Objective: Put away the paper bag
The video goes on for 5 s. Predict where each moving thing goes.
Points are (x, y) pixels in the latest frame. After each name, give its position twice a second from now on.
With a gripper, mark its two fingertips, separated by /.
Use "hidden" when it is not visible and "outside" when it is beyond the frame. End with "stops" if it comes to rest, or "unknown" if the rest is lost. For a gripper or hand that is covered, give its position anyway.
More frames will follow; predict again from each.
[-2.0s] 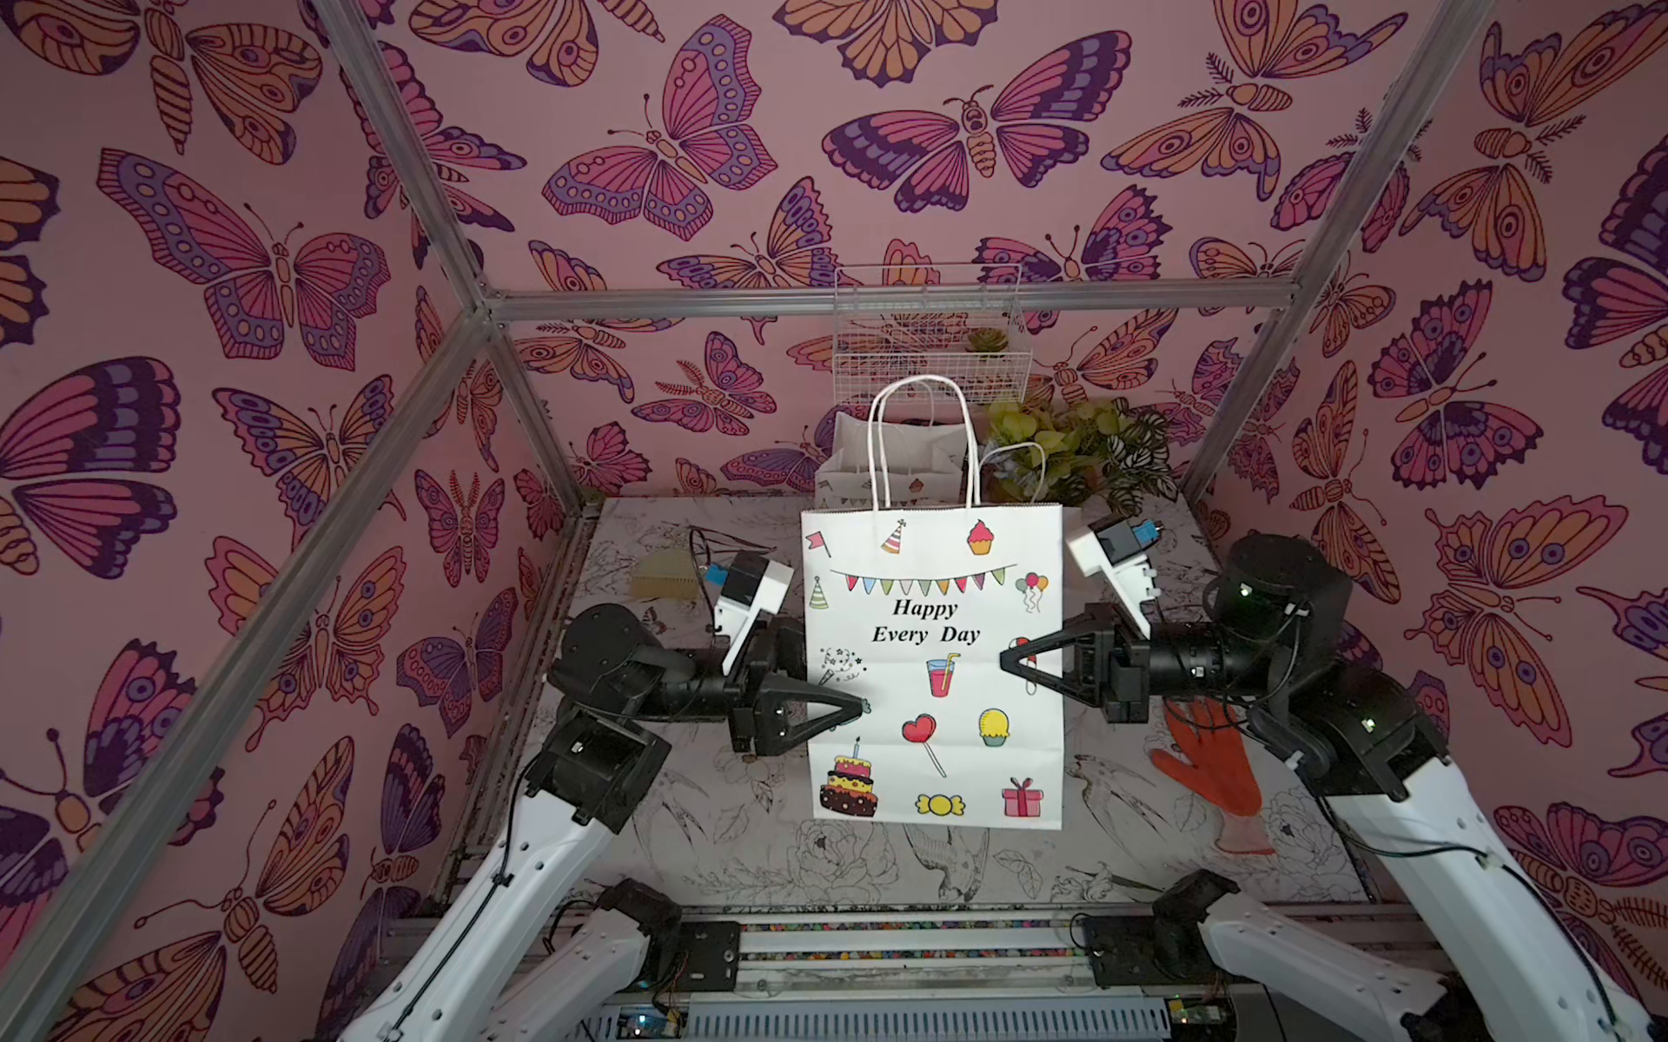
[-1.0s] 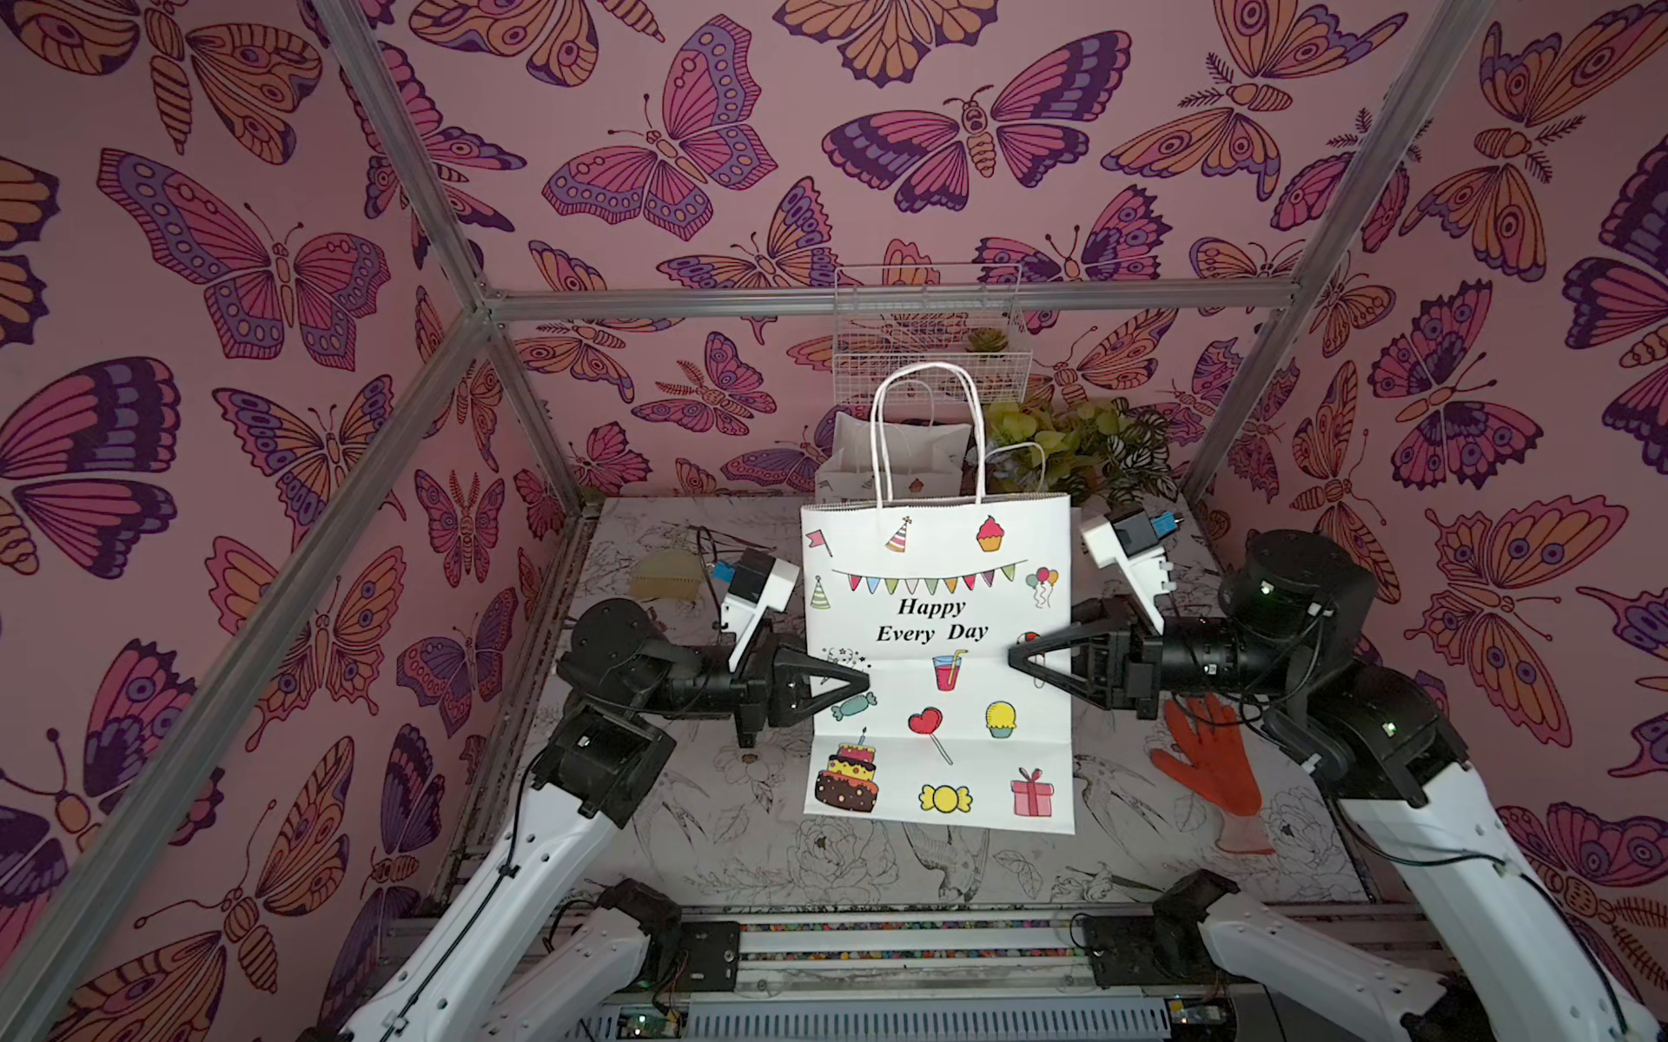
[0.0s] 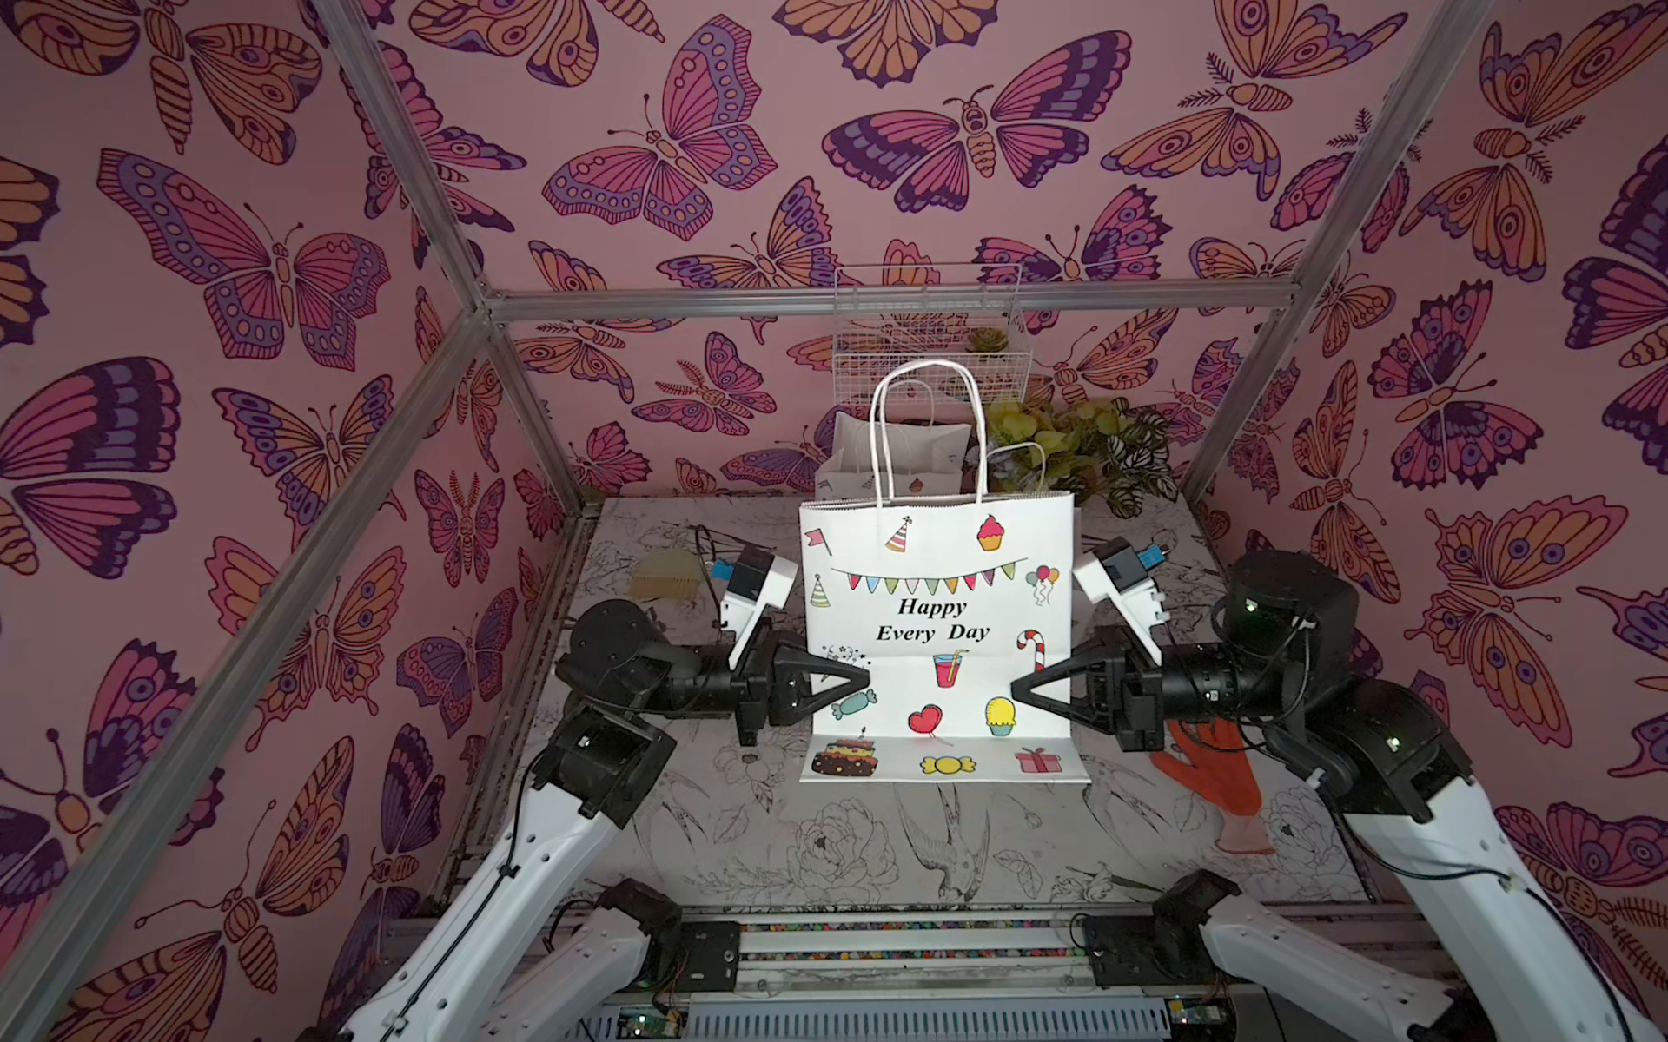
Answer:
flattened white printed paper bag: (938, 633) (940, 627) (942, 621) (941, 612) (933, 615) (936, 602) (938, 636) (936, 632) (932, 622) (926, 608) (923, 598)
robot's left gripper: (867, 674)/(866, 678) (868, 675)/(864, 697) (867, 692)/(866, 693) (869, 692)/(868, 695) (874, 674)/(873, 676) (871, 650)/(870, 670) (858, 647)/(858, 649) (865, 632)/(865, 634) (851, 619)/(851, 620) (845, 611)/(845, 612) (852, 620)/(851, 639)
robot's right gripper: (1014, 690)/(1014, 689) (1018, 689)/(1018, 688) (1018, 676)/(1018, 676) (1014, 627)/(1014, 626) (1002, 632)/(1002, 631) (1009, 611)/(1009, 611) (1011, 641)/(1011, 640) (1017, 590)/(1015, 579) (1003, 579)/(996, 554) (982, 630)/(982, 630) (994, 634)/(993, 634)

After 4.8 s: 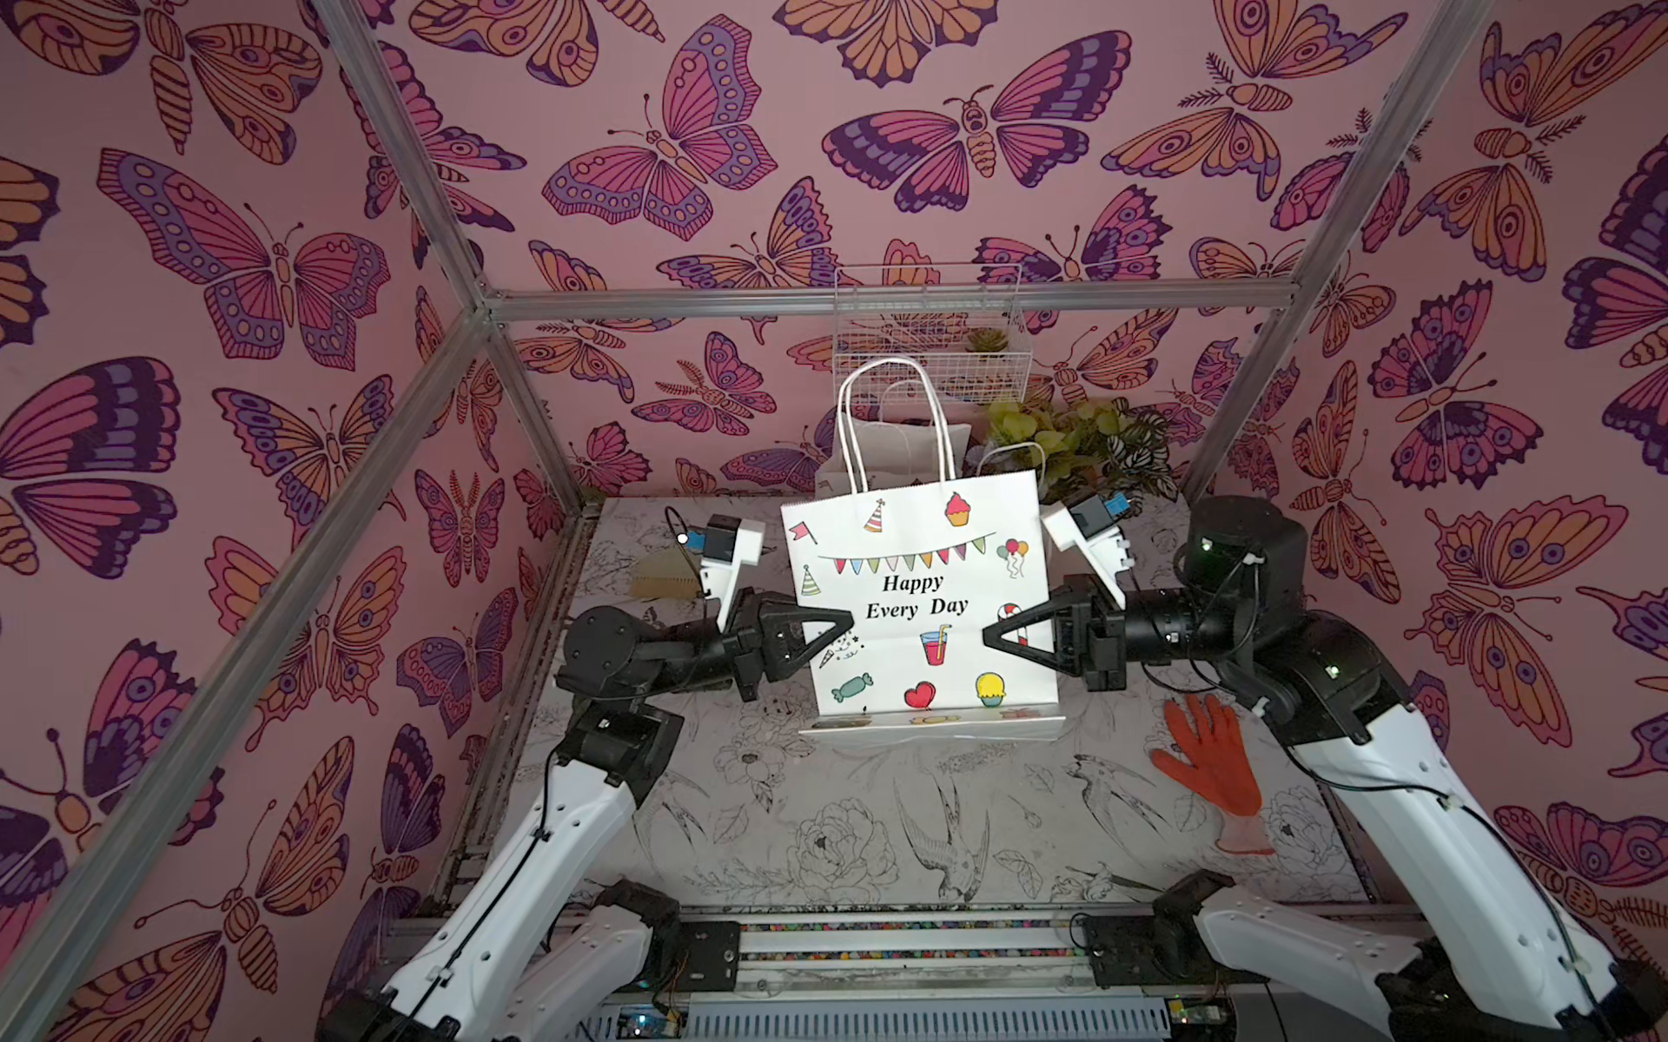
robot's left gripper: (850, 615)/(850, 620) (853, 643)/(852, 650) (847, 652)/(847, 653) (846, 648)/(842, 674) (853, 663)/(846, 692) (858, 679)/(858, 681) (862, 666)/(862, 667) (868, 657)/(868, 658) (871, 654)/(871, 655) (856, 631)/(855, 676) (853, 641)/(840, 720)
robot's right gripper: (987, 636)/(987, 636) (997, 624)/(997, 624) (1011, 654)/(1005, 638) (1003, 672)/(1003, 671) (998, 651)/(998, 650) (1013, 663)/(1008, 645) (1045, 694)/(1014, 642) (1032, 705)/(1015, 654) (1006, 667)/(1006, 650) (1000, 654)/(1000, 653) (1010, 663)/(1010, 662)

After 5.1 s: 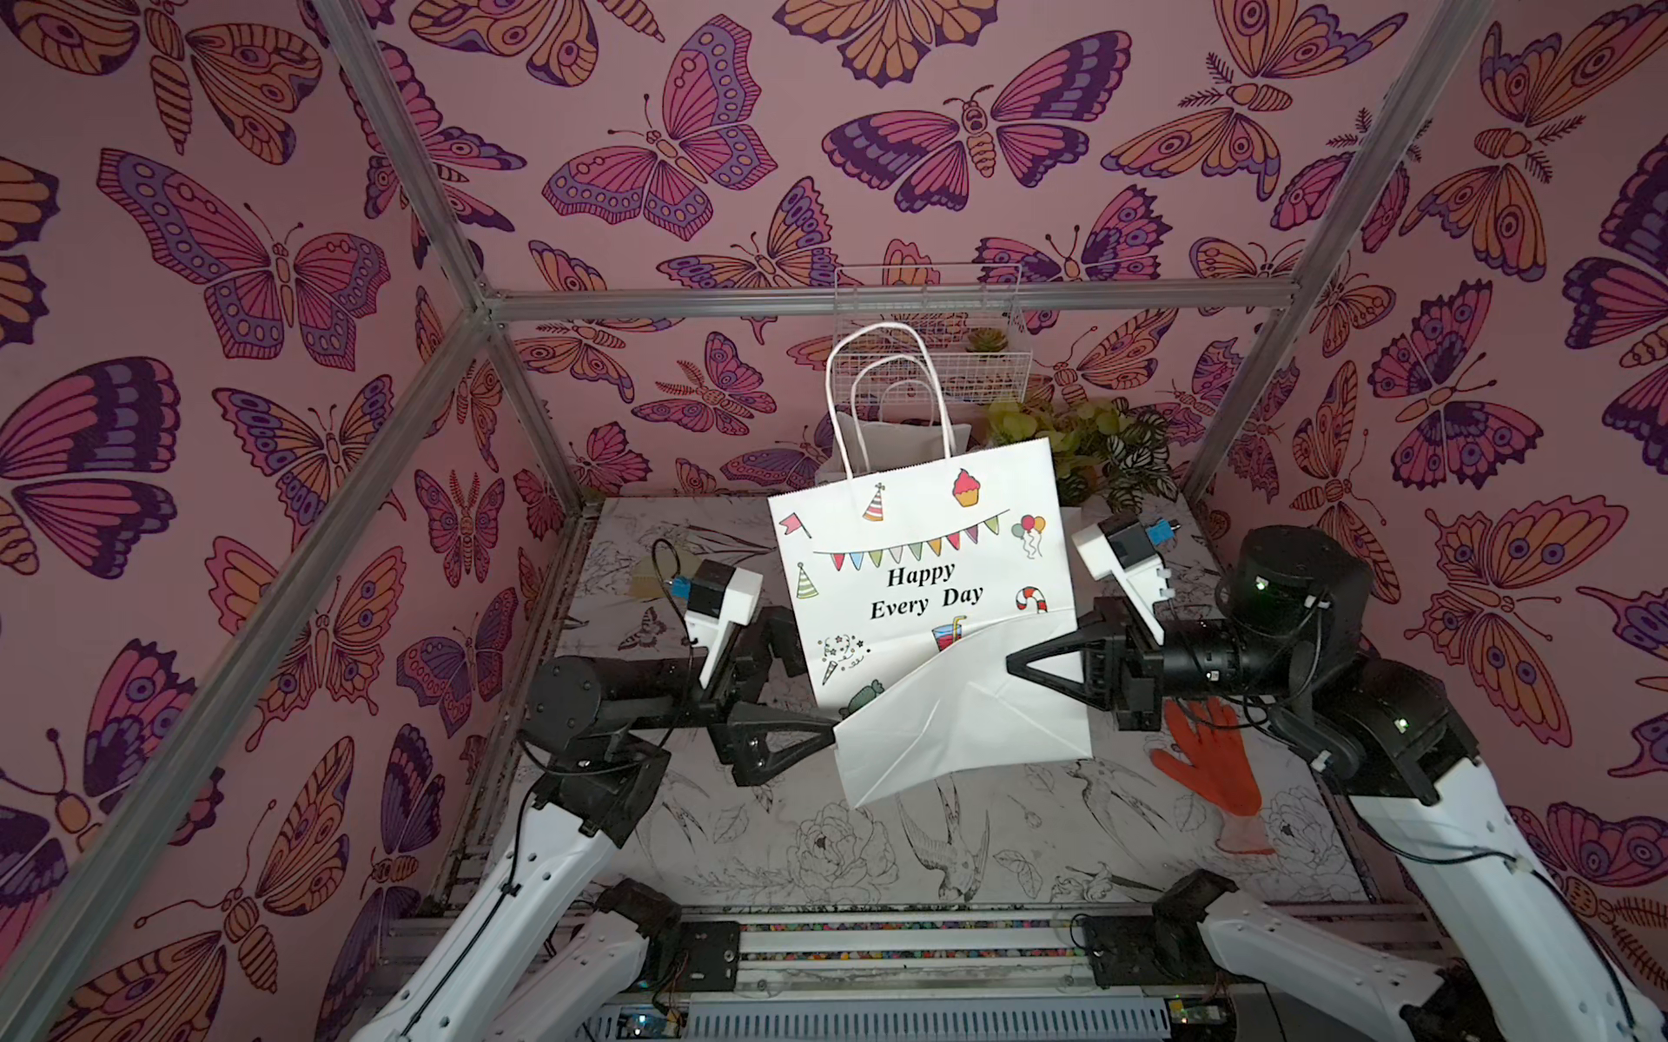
robot's left gripper: (859, 649)/(842, 731) (861, 678)/(834, 772) (880, 675)/(869, 715) (872, 682)/(870, 693) (872, 686)/(872, 688) (866, 665)/(866, 678) (864, 668)/(864, 669) (864, 657)/(864, 665) stops

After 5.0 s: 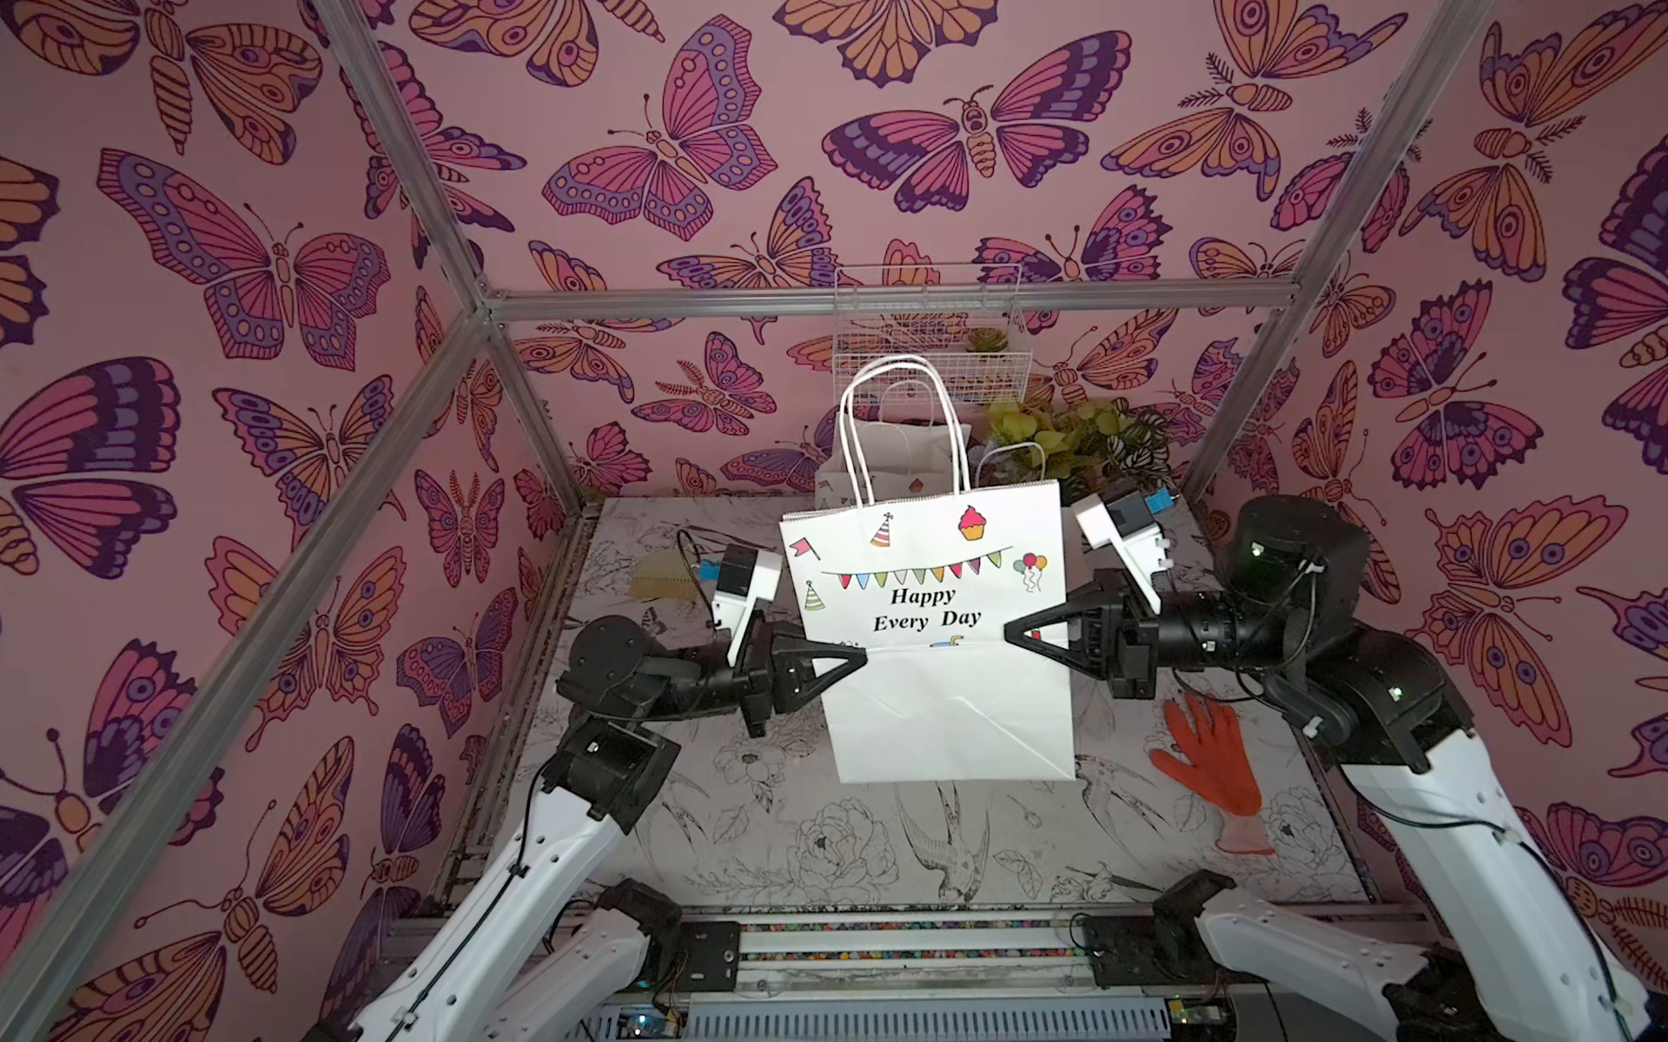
flattened white printed paper bag: (936, 630) (895, 640) (824, 683) (767, 712) (747, 706) (741, 701) (724, 703) (705, 712) stops
robot's left gripper: (863, 652)/(863, 654) (848, 659)/(848, 660) (795, 680)/(796, 680) (746, 700)/(748, 700) (728, 692)/(730, 692) (707, 688)/(708, 687) (680, 686)/(681, 686) (666, 698)/(668, 698) (646, 703)/(654, 703) (623, 706)/(657, 706) (618, 685)/(655, 685)
robot's right gripper: (1007, 631)/(1007, 631) (1009, 696)/(1028, 650) (993, 718)/(1020, 682) (977, 707)/(1017, 680) (982, 701)/(1022, 672) stops

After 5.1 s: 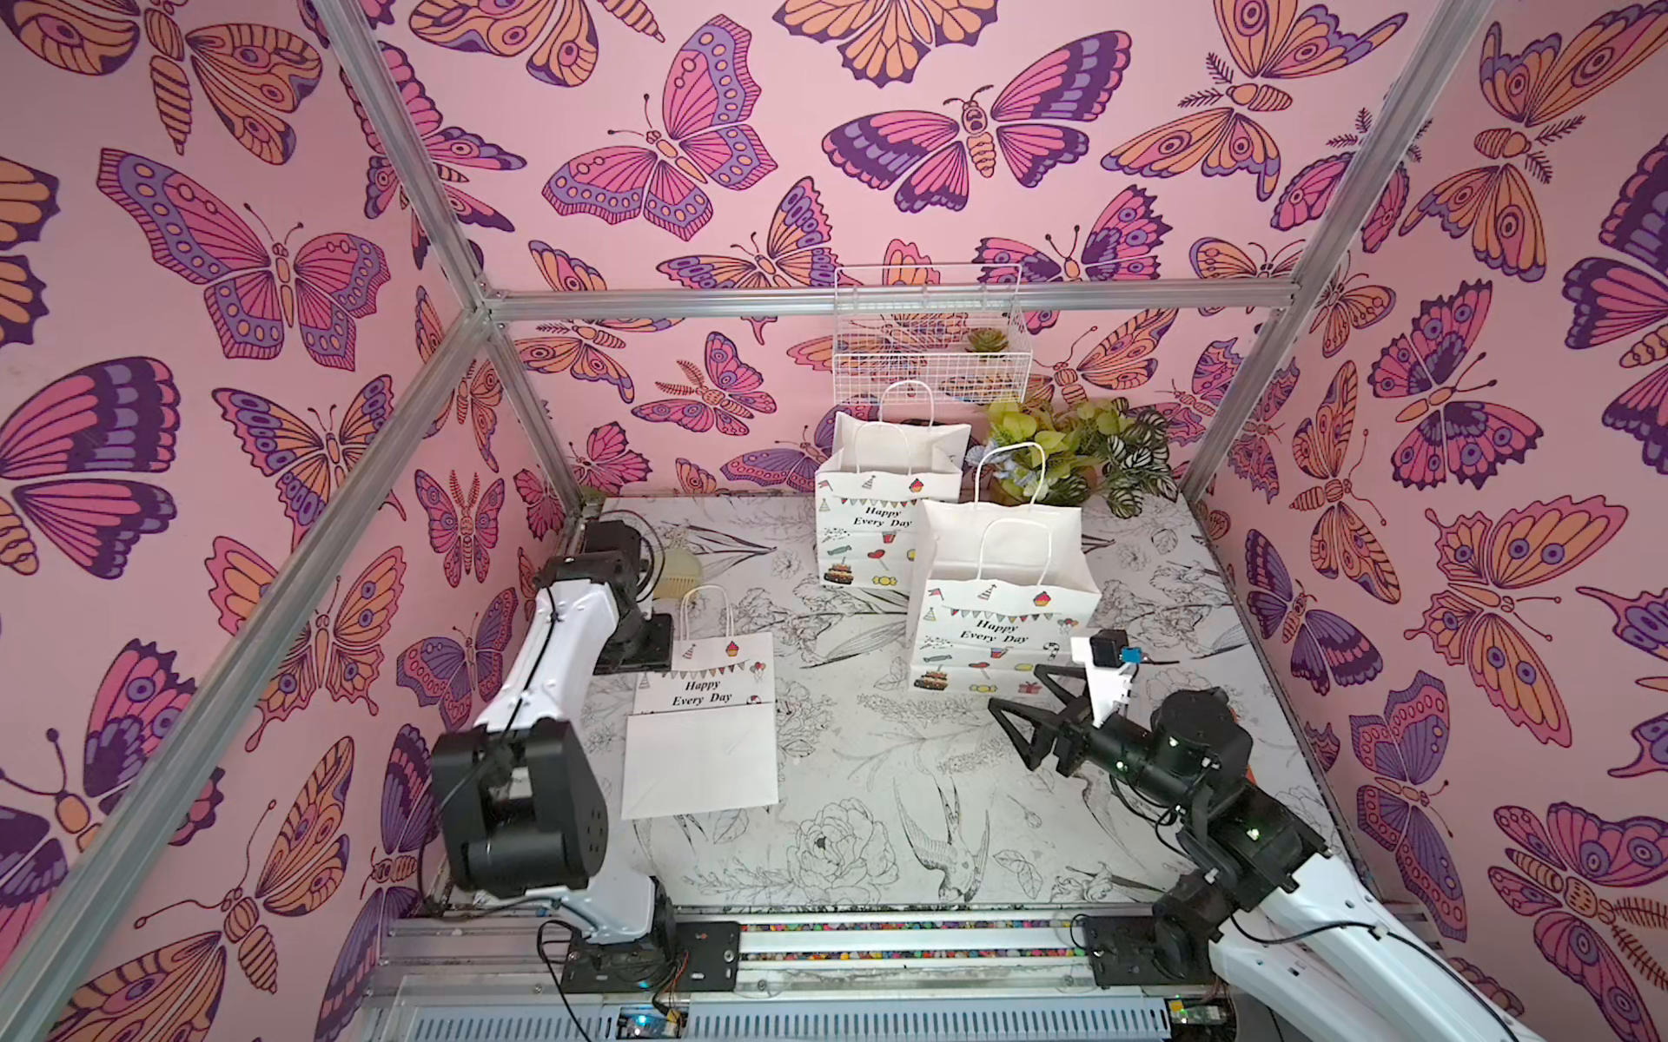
robot's left gripper: (631, 662)/(669, 661) (783, 694)/(813, 691) (798, 720)/(828, 717) (781, 738)/(812, 735) (766, 742)/(796, 737) (817, 658)/(853, 660) (850, 567)/(902, 588) (853, 580)/(903, 611) (889, 587)/(935, 621) (919, 591)/(960, 624) (929, 589)/(965, 617)
robot's right gripper: (992, 703)/(1034, 674) (993, 700)/(1036, 673) (992, 700)/(1035, 673) (993, 700)/(1036, 673) (995, 699)/(1037, 672) (1024, 662)/(1079, 642) (1075, 646)/(1149, 633) (1068, 636)/(1140, 625) (1048, 615)/(1095, 606) (1052, 596)/(1095, 588) (1035, 597)/(1053, 593)

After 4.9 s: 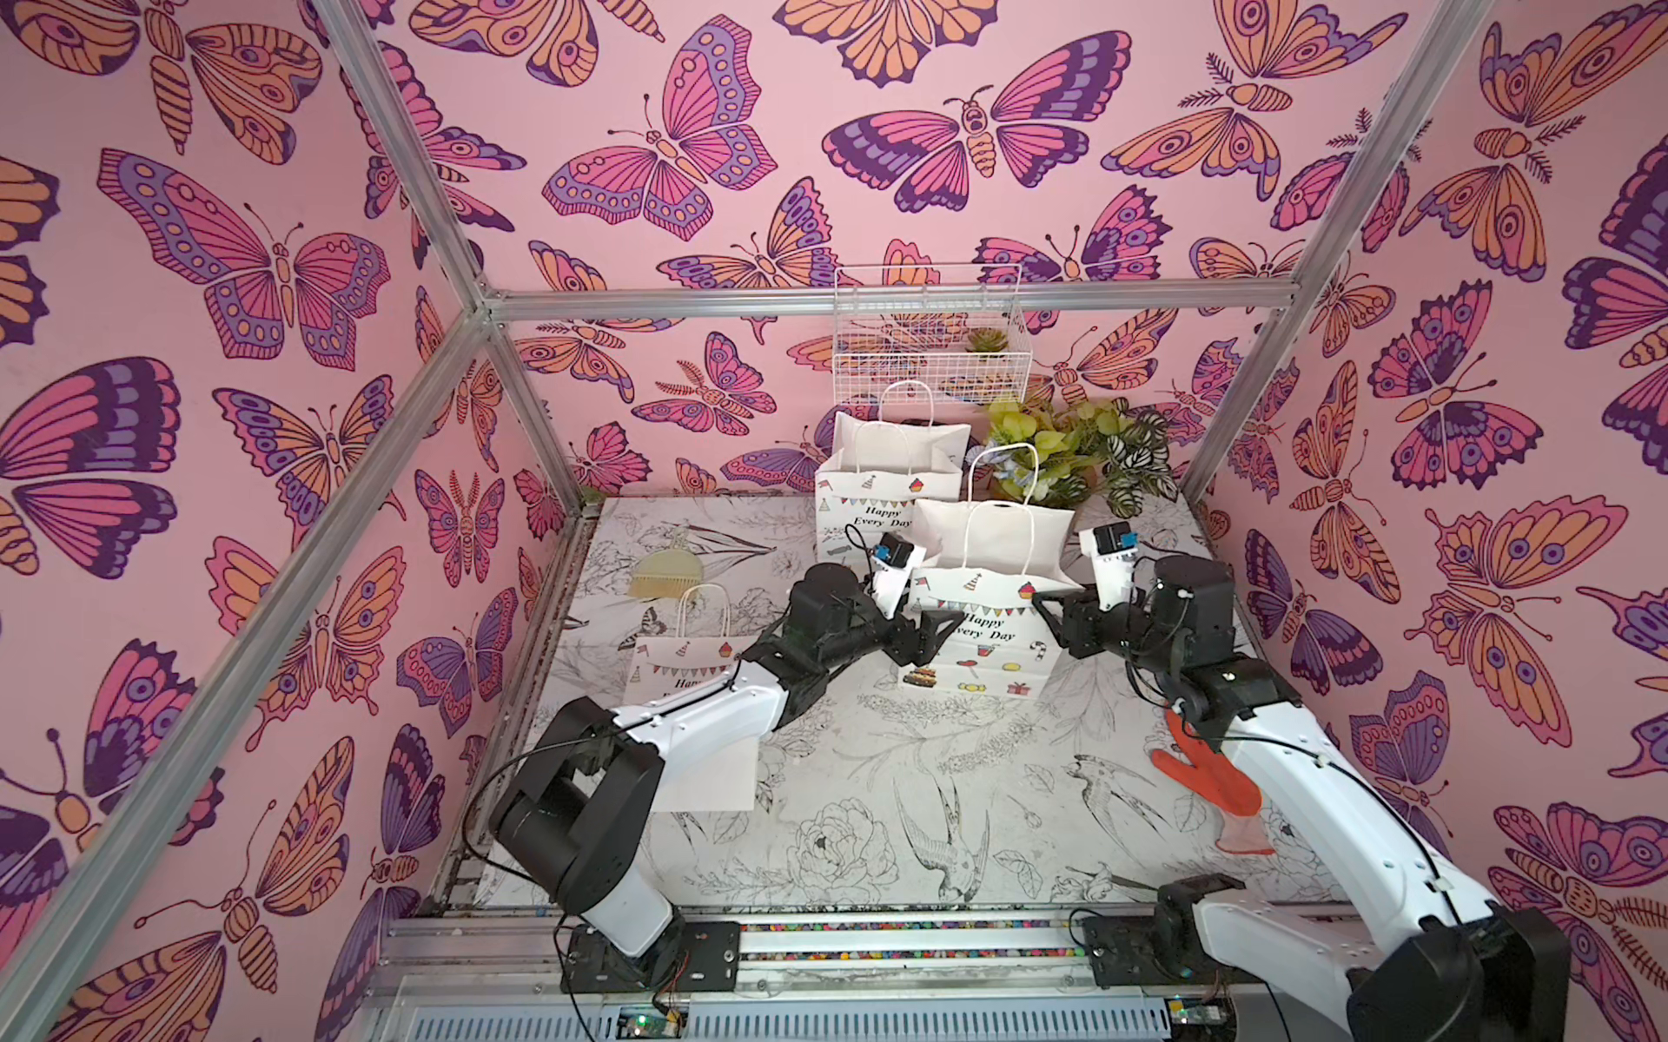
open white printed paper bag: (988, 591) (990, 602) (979, 621) (936, 612) (923, 597) (922, 577) (927, 567) (932, 565) (936, 560) (947, 551) (949, 552)
robot's left gripper: (927, 588)/(965, 617) (927, 589)/(967, 618) (790, 562)/(848, 594) (731, 594)/(777, 620) (777, 613)/(797, 662) (809, 627)/(819, 672) (822, 626)/(832, 667) (820, 625)/(842, 664) (796, 635)/(825, 663) (804, 619)/(831, 648) (829, 612)/(844, 642)
robot's right gripper: (1035, 599)/(1058, 594) (1046, 601)/(1047, 601) (1054, 604)/(1055, 604) (1054, 574)/(1054, 573) (1059, 544)/(1059, 544) (1061, 531)/(1061, 530) (1066, 519)/(1066, 519) (1059, 527)/(1059, 527) (1070, 526)/(1070, 526) (1066, 534)/(1066, 534) (1065, 548)/(1065, 548)

